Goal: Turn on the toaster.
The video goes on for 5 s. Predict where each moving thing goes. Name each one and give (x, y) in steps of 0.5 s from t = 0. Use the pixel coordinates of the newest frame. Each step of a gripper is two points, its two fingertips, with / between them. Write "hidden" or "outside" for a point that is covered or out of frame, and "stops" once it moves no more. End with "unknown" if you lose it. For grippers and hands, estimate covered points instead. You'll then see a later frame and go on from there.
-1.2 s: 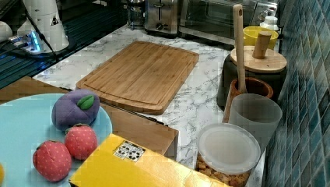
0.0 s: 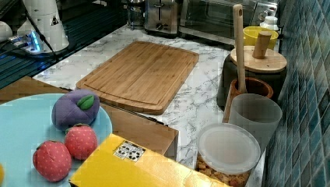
toaster lever: (159, 5) (159, 5) (159, 5) (159, 5) (159, 5) (159, 6) (158, 9) (158, 13) (158, 16) (158, 19) (158, 19)
black robot gripper: outside outside outside outside outside outside (157, 9)/(160, 10) (157, 11)/(160, 12) (157, 15)/(161, 15) (157, 18)/(161, 18) (157, 18)/(161, 18)

